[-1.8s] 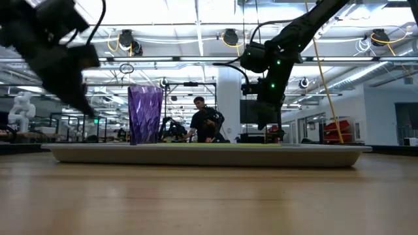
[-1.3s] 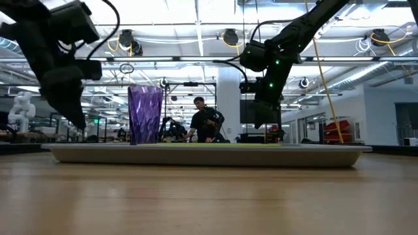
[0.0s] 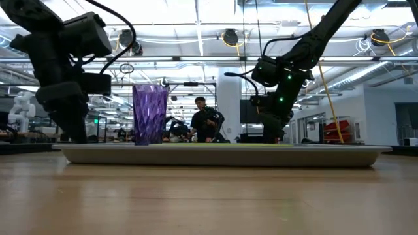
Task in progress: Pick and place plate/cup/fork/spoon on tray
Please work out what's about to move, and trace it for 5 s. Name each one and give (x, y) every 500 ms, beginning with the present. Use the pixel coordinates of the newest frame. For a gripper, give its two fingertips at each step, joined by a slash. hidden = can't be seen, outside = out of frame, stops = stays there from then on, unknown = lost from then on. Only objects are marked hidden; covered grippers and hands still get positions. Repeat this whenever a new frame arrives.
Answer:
beige tray: (222, 155) (229, 155) (230, 155) (231, 155) (231, 155) (231, 155) (232, 155) (235, 156) (239, 156) stops
lime green plate: (221, 146) (226, 146) (227, 146) (228, 146) (228, 146) (228, 146) (230, 146) (234, 146) (238, 146) stops
robot's left gripper: (86, 148)/(85, 148) (86, 146)/(85, 145) (80, 146)/(78, 145) (83, 144)/(81, 143) (82, 137)/(78, 136) (88, 140)/(87, 140) (81, 159)/(80, 159) (83, 160)/(81, 161) (77, 160)/(75, 159) (73, 161)/(70, 162) (70, 152)/(69, 152)
robot's right gripper: (264, 143)/(267, 140) (263, 142)/(267, 140) (262, 144)/(265, 142) (264, 146)/(267, 144) (261, 145)/(264, 143) (261, 145)/(264, 143) (261, 145)/(263, 143) (260, 144)/(262, 142) (258, 142)/(261, 140) (278, 129)/(282, 127) (311, 133)/(315, 131)

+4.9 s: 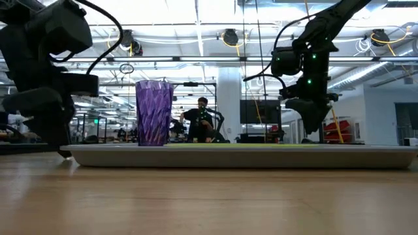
beige tray: (241, 156) (241, 156) (239, 156) (235, 156) (226, 157) stops
purple textured cup: (154, 117) (154, 117) (153, 117) (150, 117) (145, 117) stops
lime green plate: (241, 146) (241, 146) (240, 146) (236, 146) (227, 146) stops
robot's left gripper: (71, 157)/(69, 158) (95, 113)/(95, 112) (110, 91)/(111, 91) (110, 91)/(111, 91) (110, 92)/(110, 92) (109, 93)/(109, 93) (107, 93)/(107, 93) (107, 93)/(107, 93) (105, 95)/(105, 95) stops
robot's right gripper: (311, 133)/(315, 131) (329, 135)/(334, 132) (350, 150)/(354, 147) (332, 151)/(337, 149) (331, 152)/(336, 151) (336, 151)/(340, 148) (312, 120)/(316, 120) (326, 134)/(323, 134) (304, 138)/(301, 139) (308, 144)/(304, 144) (307, 145)/(303, 144)

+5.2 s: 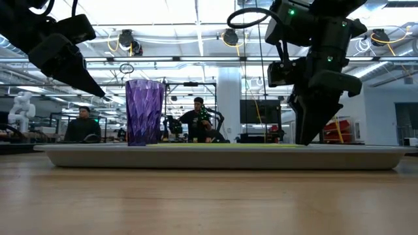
lime green plate: (225, 146) (212, 142) (204, 146) stops
robot's right gripper: (303, 144)/(299, 143) (297, 148)/(293, 146) (279, 142)/(277, 141) (269, 133)/(268, 129) (268, 135)/(267, 131) (267, 136)/(266, 132) (271, 145)/(270, 141) (274, 147)/(272, 143) (277, 148)/(274, 144) (273, 147)/(271, 143) (279, 149)/(276, 146)

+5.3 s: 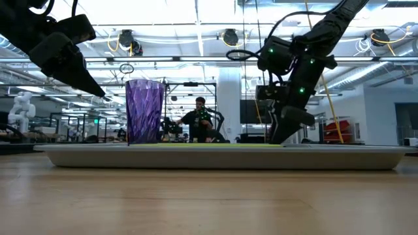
robot's right gripper: (273, 147)/(271, 144) (271, 146)/(269, 143) (277, 139)/(275, 136) (284, 112)/(281, 112) (295, 128)/(290, 129) (304, 140)/(298, 140) (299, 134)/(294, 138) (307, 152)/(303, 155) (295, 150)/(291, 151) (270, 121)/(271, 120) (251, 130)/(252, 128)

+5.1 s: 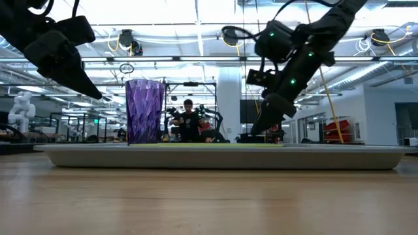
beige tray: (225, 157) (225, 157) (225, 157) (225, 157) (225, 157) (225, 157) (225, 157) (225, 157) (225, 157) (227, 157) (234, 157)
robot's right gripper: (252, 133)/(252, 131) (261, 139)/(259, 136) (269, 143)/(266, 139) (267, 142)/(265, 139) (276, 138)/(274, 135) (289, 116)/(286, 116) (292, 139)/(287, 138) (300, 141)/(293, 142) (291, 147)/(283, 151) (283, 146)/(275, 149) (301, 158)/(292, 162)

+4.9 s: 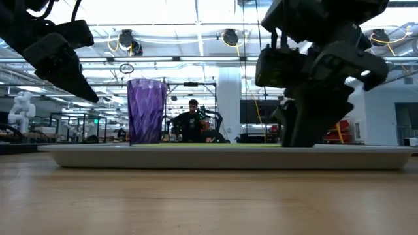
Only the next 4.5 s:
beige tray: (231, 157) (250, 157) stops
lime green plate: (210, 146) (225, 146) (225, 146) (225, 146) (225, 146) (224, 145) (227, 146) stops
robot's left gripper: (98, 101)/(98, 101) (98, 102)/(98, 101) (98, 102)/(98, 101) (98, 101)/(98, 101) (102, 101)/(100, 101) (106, 98)/(103, 99) (102, 101)/(98, 103) (98, 104)/(94, 106) stops
robot's right gripper: (295, 159)/(287, 163) (318, 135)/(309, 141) (318, 135)/(311, 133) (308, 137)/(314, 139) (299, 133)/(311, 138) (294, 146)/(308, 150) (290, 144)/(304, 148) (304, 140)/(317, 141) (299, 140)/(311, 140) (303, 143)/(314, 143)

